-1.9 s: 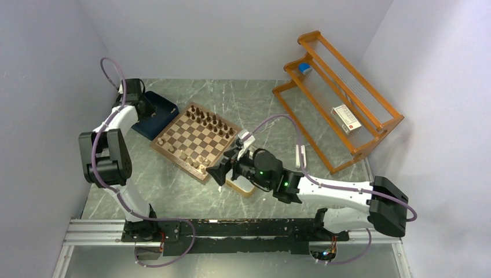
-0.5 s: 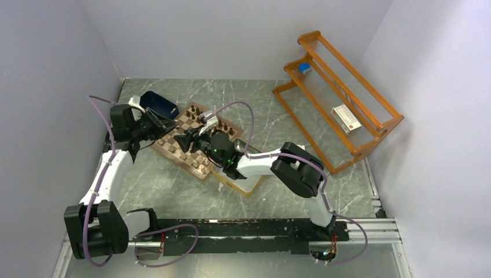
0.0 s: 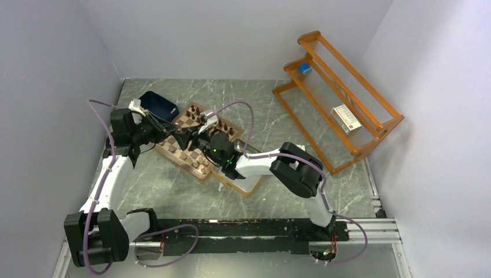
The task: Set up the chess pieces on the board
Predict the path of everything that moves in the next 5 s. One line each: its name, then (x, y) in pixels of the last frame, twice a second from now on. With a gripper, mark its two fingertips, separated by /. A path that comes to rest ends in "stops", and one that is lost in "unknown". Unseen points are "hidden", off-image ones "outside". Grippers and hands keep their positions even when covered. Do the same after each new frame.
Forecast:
light wooden chess piece: (179, 129) (178, 129) (186, 131) (197, 137) (195, 146) (197, 147) (198, 149) (199, 149) hidden hidden hidden
robot's left gripper: (176, 128)/(177, 126) (175, 128)/(177, 126) (176, 132)/(179, 128) (179, 130)/(185, 127) (192, 140)/(196, 138) (193, 143)/(196, 141) (195, 147)/(199, 144) (197, 145)/(198, 145) (183, 131)/(185, 131) (157, 126)/(159, 126) (157, 133)/(158, 133)
robot's right gripper: (173, 133)/(182, 129) (175, 131)/(178, 129) (179, 135)/(182, 133) (199, 142)/(200, 139) (198, 151)/(198, 148) (199, 151)/(200, 148) (199, 151)/(200, 148) (199, 151)/(200, 148) (201, 163)/(208, 146) (205, 158)/(213, 140) (213, 153)/(226, 137)

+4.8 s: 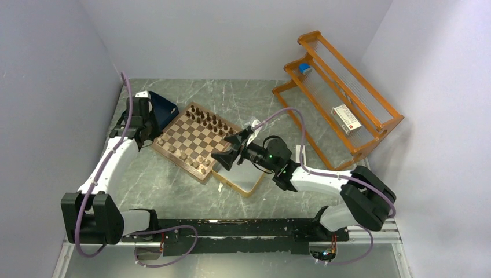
robot's left gripper: (155, 131)/(157, 130) (162, 138)/(163, 137) (163, 140)/(165, 140) (163, 142)/(165, 141) (164, 143)/(165, 142) (164, 143)/(166, 142) (163, 143)/(167, 142) (160, 133)/(166, 131) (140, 112)/(149, 108) (148, 109)/(155, 111) (139, 99)/(147, 103)

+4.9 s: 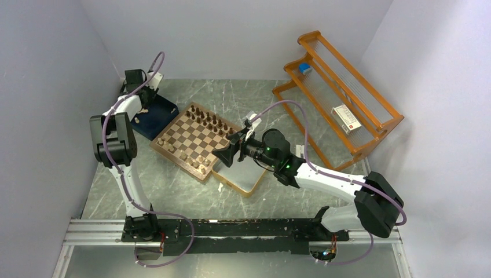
light wooden chess piece: (143, 111) hidden hidden hidden hidden hidden hidden hidden hidden hidden (150, 94)
robot's left gripper: (140, 97)/(148, 102) (142, 105)/(148, 110) (146, 107)/(150, 111) (151, 108)/(152, 109) (156, 109)/(158, 112) (146, 111)/(150, 113) (133, 114)/(140, 116) (136, 114)/(140, 115) (144, 114)/(147, 115) (147, 116)/(149, 117) (146, 104)/(148, 105)

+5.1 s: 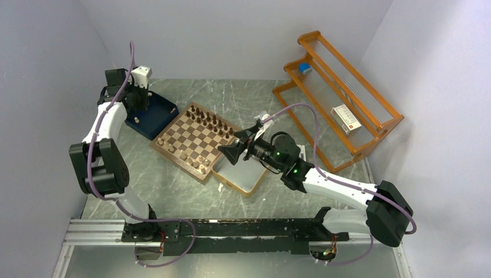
light wooden chess piece: (150, 94) (178, 104) (194, 113) (197, 115) (198, 115) (200, 113) (201, 112) hidden hidden hidden hidden
light wooden chess piece: (173, 111) hidden hidden hidden hidden hidden hidden (166, 103) (148, 87) (143, 88) (143, 88)
robot's left gripper: (146, 102)/(148, 103) (174, 111)/(176, 111) (190, 121)/(192, 122) (193, 124)/(194, 125) (194, 124)/(195, 125) (194, 124)/(196, 125) (184, 121)/(185, 122) (167, 109)/(169, 110) (147, 93)/(150, 93) (143, 95)/(146, 95) (142, 94)/(145, 95)
robot's right gripper: (219, 146)/(234, 133) (217, 144)/(232, 130) (210, 125)/(219, 121) (203, 116)/(211, 115) (200, 113)/(206, 113) (201, 114)/(202, 114) (203, 116)/(204, 115) (195, 122)/(197, 121) (189, 149)/(190, 148) (192, 152)/(193, 151) (195, 154)/(196, 153)

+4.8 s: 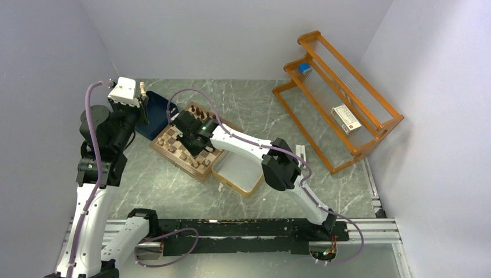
light wooden chess piece: (143, 88) (142, 88) (142, 88) (143, 89) (155, 95) (176, 110) (198, 128) (205, 136) stops
robot's left gripper: (143, 95)/(146, 95) (142, 94)/(145, 94) (143, 94)/(146, 94) (143, 94)/(146, 95) (152, 99)/(155, 100) (180, 113)/(182, 115) (200, 135)/(201, 136) (202, 139)/(203, 141) (201, 136)/(202, 137) (198, 130)/(199, 131) (194, 122)/(196, 123)
robot's right gripper: (193, 154)/(194, 152) (195, 154)/(197, 152) (194, 156)/(197, 154) (193, 157)/(197, 154) (190, 147)/(197, 142) (216, 137)/(226, 124) (213, 134)/(216, 119) (207, 140)/(205, 127) (203, 138)/(202, 135) stops

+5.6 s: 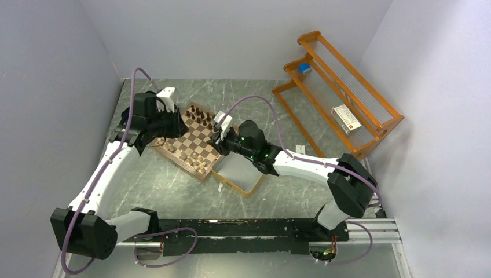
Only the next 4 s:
yellow-rimmed metal tin: (242, 169) (245, 170) (248, 172) (251, 173) (253, 174) stops
robot's left gripper: (184, 128)/(188, 129) (174, 135)/(177, 135) (174, 141)/(177, 140) (171, 139)/(175, 139) (171, 139)/(175, 139) (171, 139)/(175, 139) (155, 139)/(161, 138) (145, 141)/(152, 139) (143, 142)/(150, 139)
robot's right gripper: (207, 141)/(210, 137) (207, 152)/(207, 147) (212, 158)/(211, 153) (220, 163)/(218, 158) (224, 161)/(223, 156) (228, 156)/(227, 149) (224, 162)/(227, 155) (226, 163)/(230, 154) (231, 166)/(234, 159)

